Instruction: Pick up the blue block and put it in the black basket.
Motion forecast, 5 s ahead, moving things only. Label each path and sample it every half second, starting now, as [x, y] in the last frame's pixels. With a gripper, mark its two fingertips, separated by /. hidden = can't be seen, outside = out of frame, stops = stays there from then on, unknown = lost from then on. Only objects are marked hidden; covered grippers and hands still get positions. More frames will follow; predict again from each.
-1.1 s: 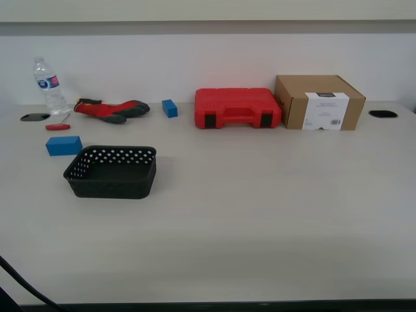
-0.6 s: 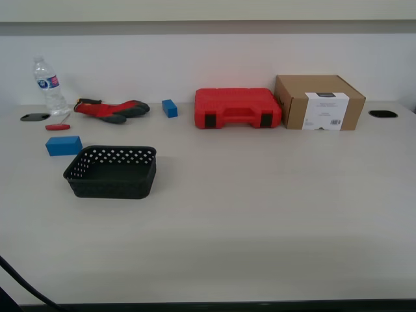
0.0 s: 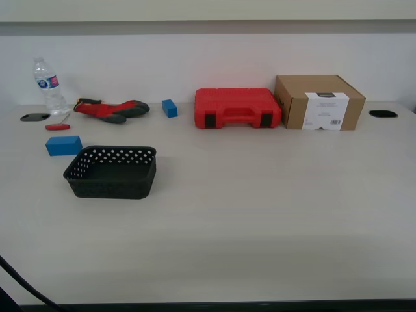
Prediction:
blue block: [64, 146] [64, 146] [64, 146] [64, 146] [64, 146] [64, 146] [64, 146] [64, 146] [71, 122] [87, 83] [128, 93]
robot's left gripper: outside [50, 33]/[50, 33] [48, 101]/[48, 101] [7, 109]/[7, 109] [13, 133]/[16, 137] [39, 119]/[47, 131] [47, 125]/[51, 132] [55, 137]/[52, 152] [64, 145]/[60, 159] [65, 113]/[67, 121] [127, 103]/[126, 111]

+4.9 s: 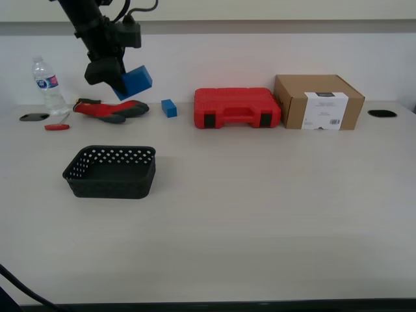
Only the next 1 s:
blue block: [132, 83] [114, 133] [117, 138]
robot's left gripper: [127, 87]/[126, 95] [111, 138]/[110, 145] [112, 146]/[116, 152]

